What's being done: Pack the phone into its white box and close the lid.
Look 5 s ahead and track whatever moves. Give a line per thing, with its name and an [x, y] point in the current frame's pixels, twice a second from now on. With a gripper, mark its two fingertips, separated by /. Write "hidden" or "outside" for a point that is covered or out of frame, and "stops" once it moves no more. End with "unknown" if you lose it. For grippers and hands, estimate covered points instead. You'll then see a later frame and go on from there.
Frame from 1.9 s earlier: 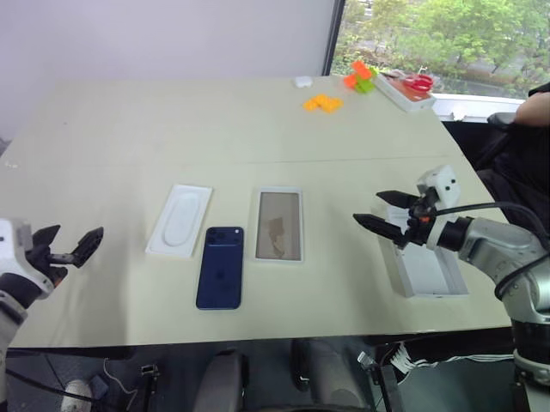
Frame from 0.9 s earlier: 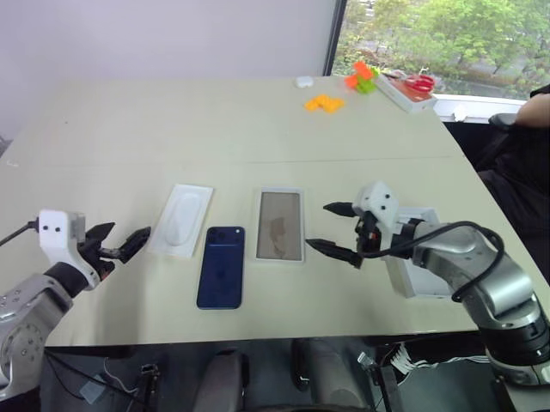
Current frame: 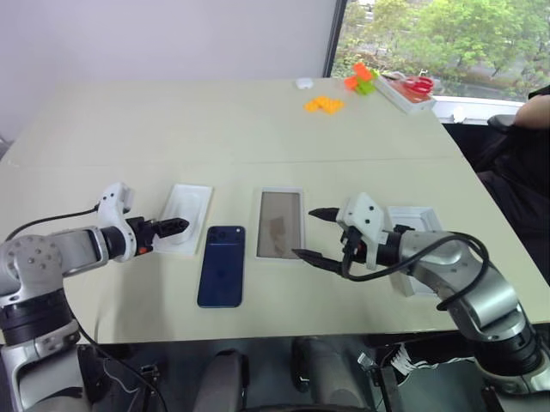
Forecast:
white moulded insert tray: [180, 220] [194, 216] [247, 190] [266, 204] [276, 212] [280, 219] [284, 229] [283, 230] [282, 231] [281, 230] [282, 224]
left gripper: [183, 227]/[189, 223] [179, 230]/[180, 227] [230, 207]/[232, 203] [254, 222]/[253, 214] [264, 232]/[261, 220] [268, 237]/[265, 226] [269, 242]/[270, 239] [238, 233]/[249, 241] [207, 225]/[228, 243] [194, 233]/[216, 265] [201, 234]/[222, 270]
right gripper: [308, 213]/[291, 250] [311, 211]/[294, 249] [319, 203]/[302, 241] [330, 202]/[312, 239] [330, 205]/[313, 242] [330, 206]/[313, 243] [326, 207]/[310, 242] [311, 208]/[301, 230] [297, 208]/[292, 218] [285, 207]/[284, 210] [282, 200]/[281, 202]

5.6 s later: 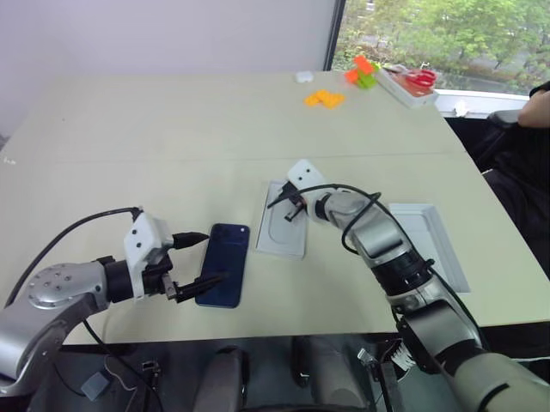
left gripper: [210, 236]/[229, 276] [206, 235]/[226, 273] [204, 231]/[224, 269] [202, 234]/[222, 270] [199, 231]/[220, 267] [199, 230]/[220, 266] [199, 227]/[221, 263] [199, 227]/[221, 261] [198, 225]/[221, 258] [192, 223]/[215, 254] [186, 220]/[210, 250]
right gripper: [279, 191]/[278, 193] [290, 215]/[288, 217] [283, 229]/[281, 232] [280, 232]/[279, 235] [279, 240]/[277, 242] [281, 225]/[280, 227] [279, 199]/[278, 202] [280, 188]/[278, 191] [282, 194]/[280, 197] [283, 204]/[282, 207] [285, 215]/[284, 217]

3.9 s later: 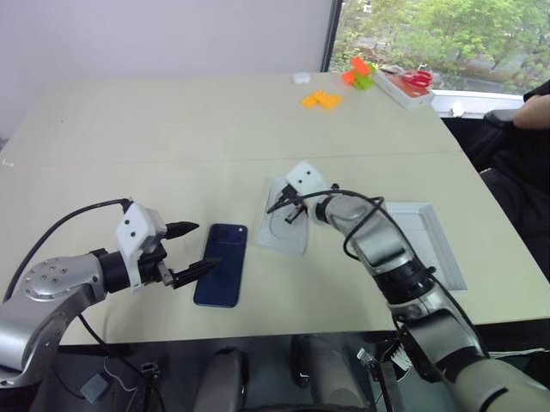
left gripper: [199, 226]/[222, 259] [193, 223]/[216, 255] [187, 221]/[211, 251] [180, 219]/[205, 247] [192, 244]/[205, 256] [204, 269]/[205, 265] [209, 270]/[217, 266] [211, 273]/[225, 268] [213, 272]/[232, 265] [216, 270]/[239, 262] [215, 266]/[228, 258]
right gripper: [282, 192]/[280, 195] [283, 202]/[282, 205] [284, 212]/[283, 215] [284, 221]/[283, 223] [269, 243]/[268, 245] [254, 265]/[253, 268] [254, 260]/[253, 262] [262, 256]/[261, 258] [254, 257]/[253, 259] [246, 255]/[245, 258] [242, 256]/[241, 258]

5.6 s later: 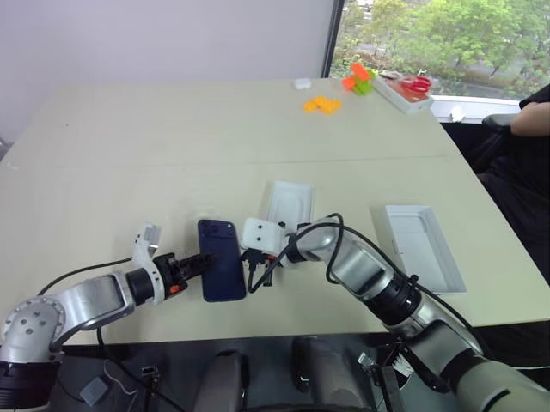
white moulded insert tray: [290, 216] [297, 211] [297, 209] [297, 209] [298, 223] [300, 243] [301, 245] [301, 248] [302, 249] [302, 249] hidden
white box base with brown interior: [290, 218] [297, 213] [297, 210] [297, 210] [298, 225] [300, 245] [301, 247] stops
dark blue phone: [222, 261] [214, 249] [215, 233] [226, 235] [229, 232] [236, 228] [259, 233] [282, 238] [296, 244] [302, 247] [301, 248]
left gripper: [212, 262]/[217, 257] [202, 254]/[205, 249] [204, 238]/[207, 233] [215, 240]/[219, 235] [218, 237]/[223, 232] [225, 233]/[229, 228] [249, 237]/[253, 232] [273, 241]/[277, 236] [287, 246]/[290, 242] [291, 249]/[295, 244] [290, 251]/[312, 236]
right gripper: [242, 256]/[241, 258] [256, 243]/[255, 245] [287, 221]/[286, 225] [296, 238]/[293, 256] [306, 259]/[303, 266] [314, 276]/[312, 284] [316, 266]/[315, 283] [319, 255]/[317, 282] [319, 249]/[318, 280] stops

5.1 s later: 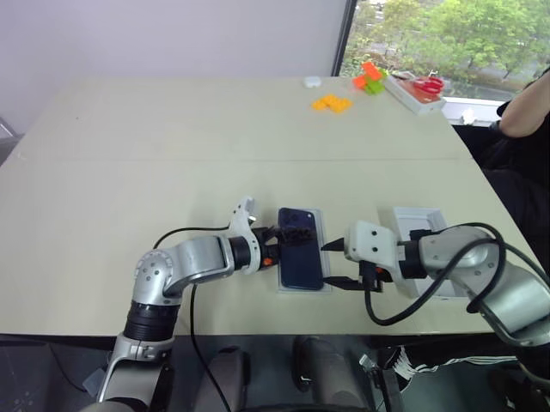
white box base with brown interior: [302, 251] [302, 251] [302, 251] [301, 250] [297, 249] [299, 250] [305, 250] [316, 251] [319, 251] [323, 251] [324, 251]
dark blue phone: [301, 248] [301, 248] [301, 249] [301, 249] [296, 248] [298, 249] [304, 250] [315, 251] [318, 251] [322, 251] [323, 251]
left gripper: [290, 251]/[315, 234] [268, 244]/[293, 241] [245, 234]/[269, 249] [232, 229]/[254, 260] [263, 242]/[274, 283] [245, 237]/[253, 249] [270, 248]/[273, 251] [287, 255]/[289, 257] [288, 256]/[290, 258] [289, 257]/[291, 260] [293, 263]/[295, 266]
right gripper: [321, 249]/[320, 280] [337, 238]/[331, 265] [358, 225]/[346, 246] [378, 218]/[363, 233] [396, 240]/[393, 244] [348, 240]/[346, 244] [332, 244]/[331, 248] [347, 246]/[345, 249] [367, 245]/[365, 248] [387, 245]/[384, 247] [396, 246]/[392, 248]

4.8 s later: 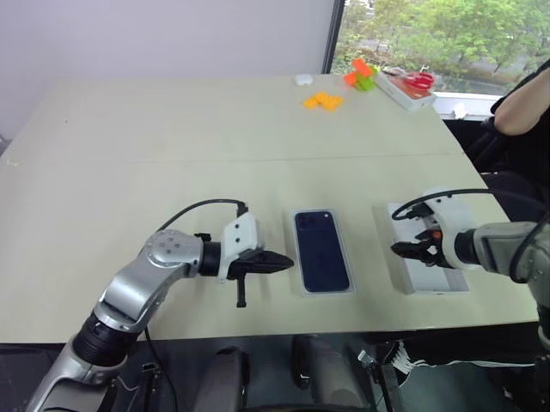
white box lid with phone picture: [426, 249] [425, 241] [328, 205] [284, 222] [280, 237] [294, 240] [302, 242] [303, 242] [312, 240] [315, 245] [319, 247]
left gripper: [293, 262]/[294, 264] [294, 265]/[295, 267] [246, 234]/[248, 236] [235, 224]/[237, 226] [251, 226]/[252, 228] [283, 234]/[284, 236] [293, 232]/[294, 234] [256, 236]/[258, 239] [281, 245]/[283, 247] [287, 254]/[289, 257] [290, 257]/[292, 259]
right gripper: [394, 246]/[390, 248] [397, 246]/[394, 248] [318, 212]/[316, 209] [277, 220]/[273, 216] [279, 225]/[275, 221] [307, 215]/[304, 212] [330, 210]/[328, 209] [349, 220]/[347, 222] [338, 228]/[336, 231] [341, 235]/[339, 238] [345, 240]/[344, 243]

